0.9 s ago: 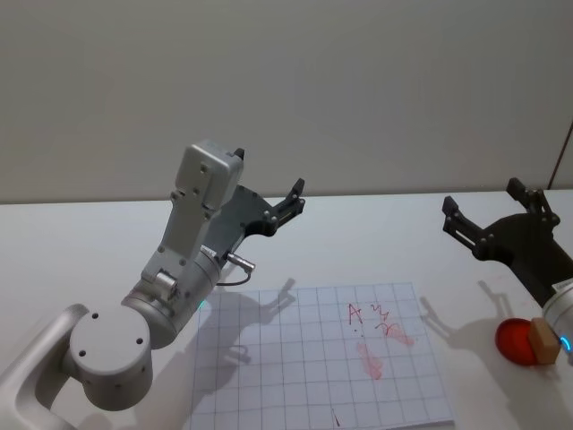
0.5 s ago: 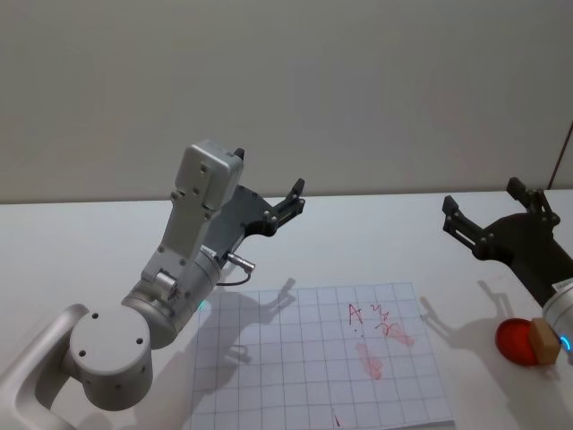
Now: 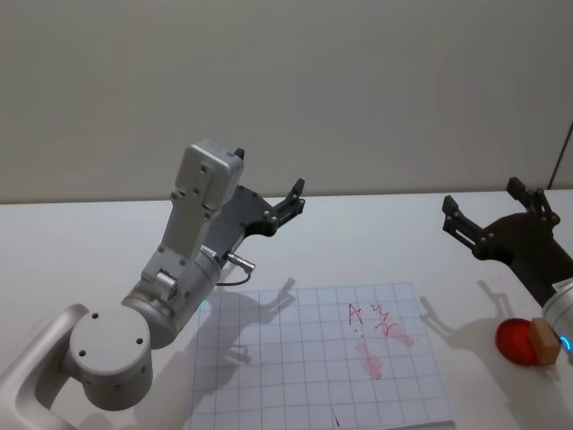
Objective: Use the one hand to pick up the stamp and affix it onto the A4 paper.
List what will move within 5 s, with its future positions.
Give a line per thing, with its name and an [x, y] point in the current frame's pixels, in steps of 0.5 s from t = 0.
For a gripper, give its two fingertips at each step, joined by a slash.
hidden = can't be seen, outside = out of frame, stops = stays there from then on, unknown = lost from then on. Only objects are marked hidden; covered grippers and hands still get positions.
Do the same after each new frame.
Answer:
wooden stamp: [543, 341] [543, 341] [543, 341] [543, 341] [543, 341] [543, 341] [543, 341] [543, 341] [538, 342] [528, 328] [504, 304]
robot's right gripper: [447, 205]/[507, 187] [447, 205]/[507, 187] [448, 206]/[509, 188] [509, 250]/outside [533, 299]/outside [525, 330]/outside [511, 341]/[570, 321] [504, 343]/[555, 325] [515, 340]/[539, 331] [520, 335]/[533, 331] [488, 295]/[501, 289]

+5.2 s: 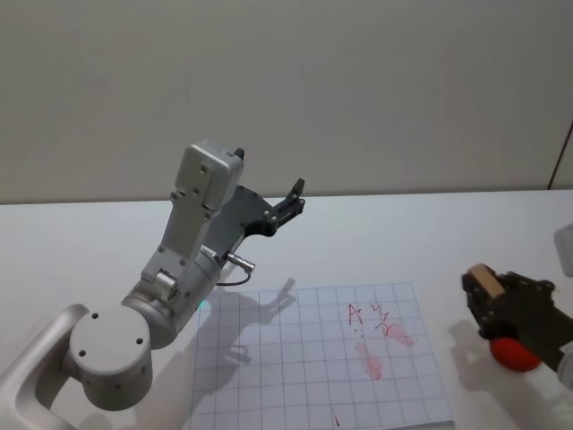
wooden stamp: [486, 289] [428, 295] [392, 340] [390, 373] [389, 344] [386, 302] [434, 259] [504, 265] [541, 300] [546, 323] [536, 333]
robot's right gripper: [469, 284]/[481, 278] [408, 285]/[419, 277] [369, 339]/[378, 329] [374, 380]/[382, 370] [371, 382]/[379, 372] [362, 310]/[371, 301] [411, 247]/[423, 240] [488, 256]/[500, 250] [526, 297]/[539, 292] [531, 321]/[544, 316] [518, 331]/[530, 326]

